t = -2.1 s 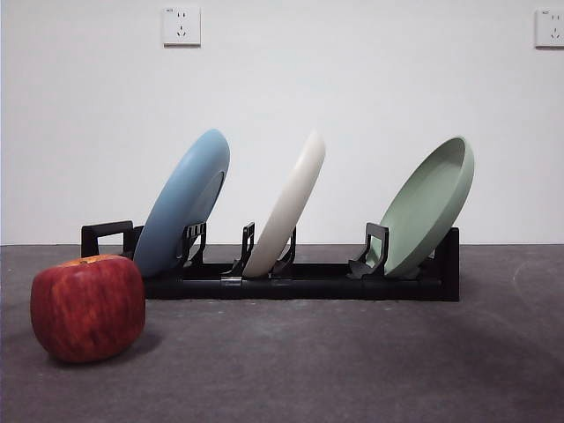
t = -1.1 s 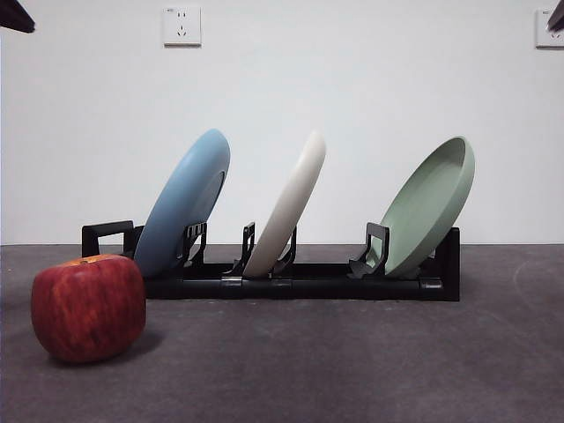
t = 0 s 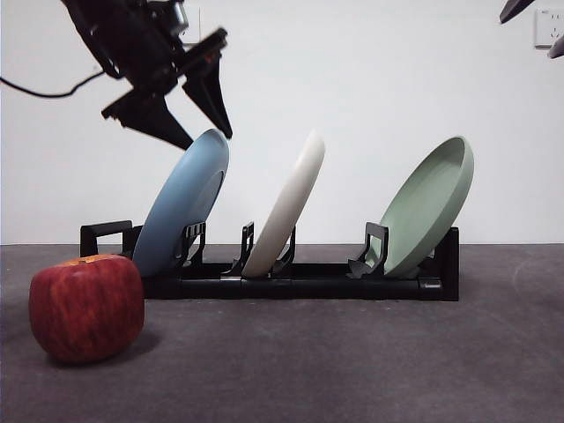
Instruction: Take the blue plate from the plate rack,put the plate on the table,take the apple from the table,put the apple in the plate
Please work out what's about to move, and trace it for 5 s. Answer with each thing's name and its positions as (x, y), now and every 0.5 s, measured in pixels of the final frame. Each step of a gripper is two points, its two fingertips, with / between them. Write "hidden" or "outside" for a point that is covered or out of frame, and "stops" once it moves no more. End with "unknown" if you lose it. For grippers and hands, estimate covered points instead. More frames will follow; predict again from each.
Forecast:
blue plate: (182, 203) (189, 180) (167, 16) (200, 30) (351, 227) (334, 320) (342, 338) stops
red apple: (89, 308) (89, 308) (89, 308) (89, 308) (89, 308) (89, 308) (89, 308) (89, 308) (89, 308) (89, 308) (122, 211)
left gripper: (192, 148)/(230, 137) (215, 129)/(225, 134) outside outside (420, 208)/(429, 220) (383, 282)/(422, 306) (366, 210)/(471, 252) outside outside outside outside
right gripper: (501, 21)/(549, 56) (501, 21)/(549, 56) (501, 21)/(550, 56) (515, 33)/(518, 36) (516, 34)/(517, 35) (515, 34)/(517, 36) (461, 31)/(482, 54) (309, 27)/(380, 97) (126, 97)/(229, 144) (11, 295)/(129, 274) (61, 238)/(163, 228)

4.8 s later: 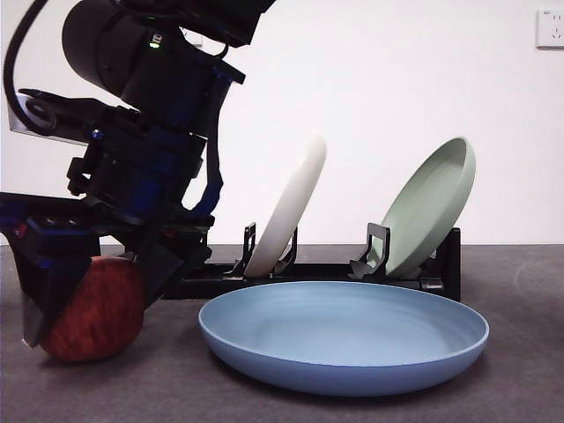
red apple: (89, 308) (180, 50) (347, 70) (328, 256) (332, 293) (329, 296) stops
left gripper: outside outside outside outside outside outside outside outside (194, 69)/(200, 61) (191, 69)/(196, 60) (24, 66)/(27, 59)
right gripper: (31, 344)/(135, 314) (117, 62)/(213, 85) (304, 92)/(387, 92) (279, 283)/(364, 261) (286, 321)/(372, 296) (276, 198)/(350, 203) outside outside (430, 130)/(434, 137) stops

